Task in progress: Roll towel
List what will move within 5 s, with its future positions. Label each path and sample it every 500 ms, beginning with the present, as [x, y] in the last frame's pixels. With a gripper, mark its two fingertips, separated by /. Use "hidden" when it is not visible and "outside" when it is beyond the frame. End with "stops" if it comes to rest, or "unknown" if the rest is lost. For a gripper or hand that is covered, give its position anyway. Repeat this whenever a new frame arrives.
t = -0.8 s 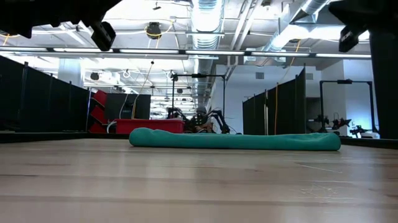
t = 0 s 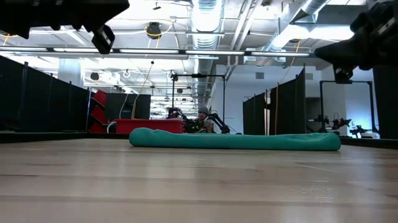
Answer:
robot's left gripper: [129, 1]/[129, 1] [137, 26]/[137, 26] [116, 43]/[116, 43] [103, 47]/[103, 47] [104, 56]/[104, 56] stops

